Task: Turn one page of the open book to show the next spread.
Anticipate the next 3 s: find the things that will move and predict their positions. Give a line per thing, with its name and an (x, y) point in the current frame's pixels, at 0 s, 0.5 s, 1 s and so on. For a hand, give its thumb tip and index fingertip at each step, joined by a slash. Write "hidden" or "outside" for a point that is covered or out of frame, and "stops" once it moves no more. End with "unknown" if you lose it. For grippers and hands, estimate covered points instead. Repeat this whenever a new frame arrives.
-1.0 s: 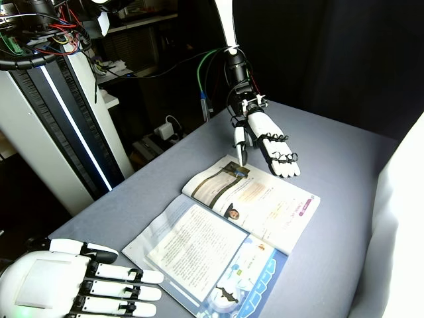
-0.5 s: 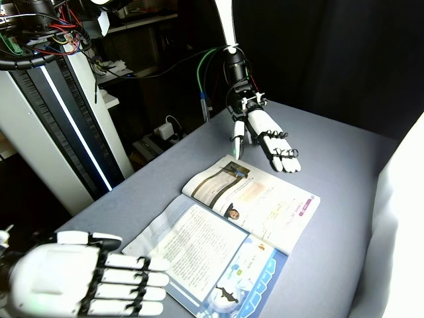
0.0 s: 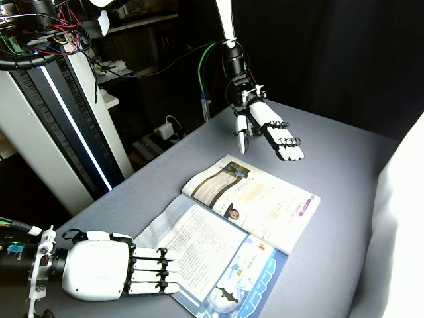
printed book page: (208, 260) (221, 252) (242, 215) (251, 201) stops
left white robot hand: (132, 240)/(178, 255) (147, 229)/(191, 244) (187, 193)/(227, 195) (205, 148)/(243, 138) (196, 124)/(230, 105) (165, 160)/(211, 154) (133, 213)/(181, 231)
right white robot hand: (243, 153)/(286, 159) (243, 150)/(284, 156) (246, 149)/(285, 155) (249, 147)/(284, 157) (247, 142)/(286, 154) (243, 139)/(288, 143) (235, 140)/(284, 143)

